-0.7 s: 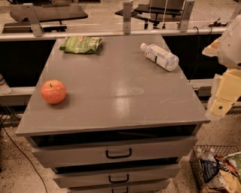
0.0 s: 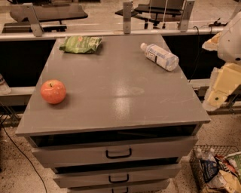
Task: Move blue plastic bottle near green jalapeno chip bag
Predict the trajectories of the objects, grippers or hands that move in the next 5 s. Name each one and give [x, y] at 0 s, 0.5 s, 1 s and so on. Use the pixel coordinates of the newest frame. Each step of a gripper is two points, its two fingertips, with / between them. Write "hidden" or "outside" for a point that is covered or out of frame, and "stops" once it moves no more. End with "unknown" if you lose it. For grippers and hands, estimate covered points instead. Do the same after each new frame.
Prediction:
clear plastic bottle with blue label: [160, 57] [160, 57] [160, 57] [160, 57] [160, 57] [160, 57] [161, 57] [164, 54] [170, 47] [169, 41] [152, 36]
robot gripper with yellow fingers: [208, 107]/[204, 46] [198, 79]/[202, 24] [191, 69]/[201, 19] [183, 68]/[197, 25] [168, 65]/[188, 37] [159, 67]/[178, 46] [158, 65]/[173, 50] [162, 60]/[172, 50] [169, 54]/[178, 44] [168, 49]/[177, 39] [151, 44]/[159, 34]

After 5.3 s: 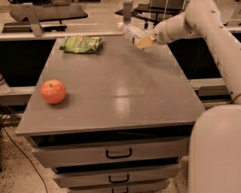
clear plastic bottle with blue label: [137, 37] [125, 42] [116, 46] [112, 47] [111, 48] [111, 49] [114, 49] [114, 49] [114, 49] [110, 49] [104, 49]
robot gripper with yellow fingers: [138, 45]/[145, 35] [126, 49]/[133, 40] [116, 52]/[124, 43] [113, 54]/[120, 45] [111, 55]/[119, 45] [108, 58]/[121, 41] [107, 59]/[123, 39] [108, 57]/[124, 38] [109, 53]/[126, 34] [104, 53]/[122, 34] [99, 54]/[118, 35]

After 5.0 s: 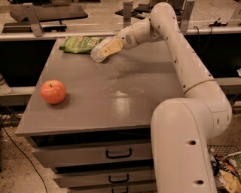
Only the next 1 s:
robot gripper with yellow fingers: [99, 54]/[118, 35] [105, 54]/[123, 35] [120, 53]/[137, 34]

